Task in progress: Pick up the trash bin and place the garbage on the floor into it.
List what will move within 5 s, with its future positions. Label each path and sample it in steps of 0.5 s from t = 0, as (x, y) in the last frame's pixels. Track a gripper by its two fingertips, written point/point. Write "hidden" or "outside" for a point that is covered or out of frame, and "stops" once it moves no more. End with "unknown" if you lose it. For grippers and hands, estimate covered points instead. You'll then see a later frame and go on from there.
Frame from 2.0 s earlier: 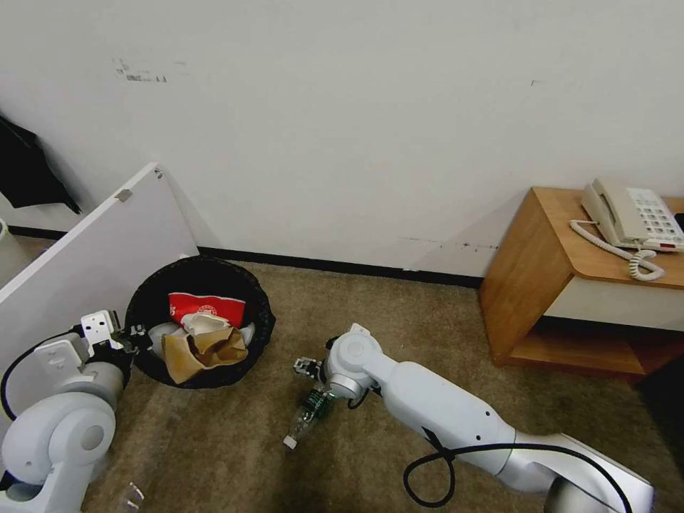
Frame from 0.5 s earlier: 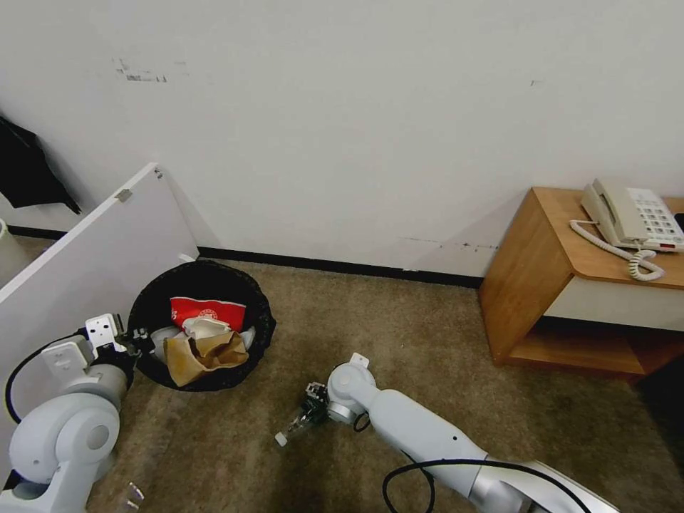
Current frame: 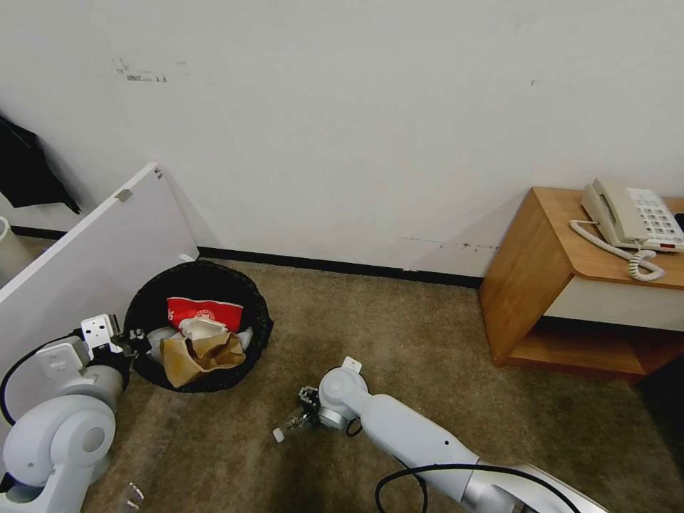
trash bin with black liner: (199, 327) (199, 327) (200, 327) (204, 328) (223, 335) (239, 340) (250, 343) (273, 337) (295, 330) (303, 326) (311, 322)
clear plastic bottle with green label: (305, 418) (305, 418) (305, 418) (308, 411) (322, 376) (334, 332) (343, 276) (339, 239) (336, 203) (331, 211) (327, 218)
robot's left gripper: (140, 324)/(140, 324) (138, 323)/(139, 323) (137, 325)/(137, 325) (142, 325)/(142, 325) (158, 327)/(159, 327) (186, 335)/(187, 335) (199, 339)/(199, 339) (230, 332)/(230, 332) (245, 327)/(246, 326) (256, 326)/(256, 326) (265, 323)/(265, 323)
robot's right gripper: (340, 416)/(308, 397) (334, 416)/(302, 396) (327, 414)/(307, 401) (320, 407)/(313, 403) (310, 382)/(304, 378) (353, 316)/(345, 313) (354, 259)/(345, 258) (351, 209)/(341, 209) (342, 184)/(333, 188) (325, 186)/(316, 192) (321, 183)/(312, 189)

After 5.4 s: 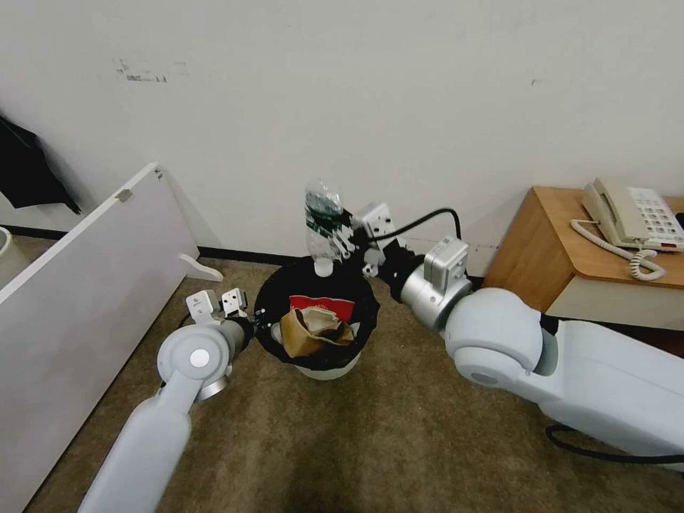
trash bin with black liner: (317, 318) (320, 308) (322, 311) (320, 309) (318, 307) (314, 306) (313, 305) (309, 303) (304, 303) (303, 307) (309, 312)
clear plastic bottle with green label: (324, 224) (329, 245) (325, 251) (320, 265) (314, 279) (309, 283) (309, 275) (303, 288) (299, 298) (298, 300) (302, 305)
robot's left gripper: (269, 314)/(269, 314) (269, 305)/(270, 305) (273, 309)/(273, 308) (273, 304)/(274, 304) (271, 300)/(271, 300) (267, 297)/(268, 297) (267, 299)/(267, 298) (259, 302)/(259, 302) (257, 301)/(257, 301) (254, 304)/(254, 303) (257, 307)/(258, 307)
robot's right gripper: (326, 207)/(317, 213) (333, 230)/(324, 236) (325, 240)/(318, 245) (319, 255)/(313, 260) (316, 274)/(311, 280) (312, 278)/(306, 283) (315, 271)/(305, 280) (325, 250)/(293, 278) (328, 250)/(291, 281) (329, 242)/(290, 274) (337, 232)/(296, 264)

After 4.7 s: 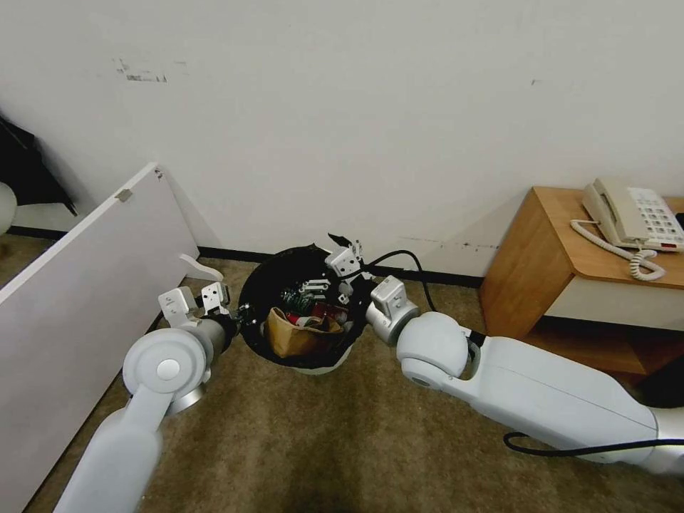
trash bin with black liner: (303, 310) (312, 313) (320, 323) (328, 335) (332, 347) (330, 357) (332, 368) (334, 376) stops
clear plastic bottle with green label: (298, 302) (305, 307) (312, 315) (321, 326) (325, 336) (323, 346) (324, 356) (326, 363) stops
robot's left gripper: (254, 306)/(255, 306) (260, 307)/(261, 307) (268, 318)/(269, 318) (277, 329)/(277, 328) (281, 335)/(281, 335) (279, 347)/(279, 347) (282, 358)/(282, 358) (283, 368)/(284, 368) (285, 372)/(285, 372) stops
robot's right gripper: (331, 238)/(291, 269) (345, 223)/(302, 255) (397, 198)/(348, 228) (460, 209)/(408, 241) (502, 222)/(446, 261) (536, 250)/(477, 290) (550, 262)/(489, 302) (557, 274)/(495, 315) (565, 276)/(500, 317) (564, 283)/(498, 324) (567, 286)/(501, 327)

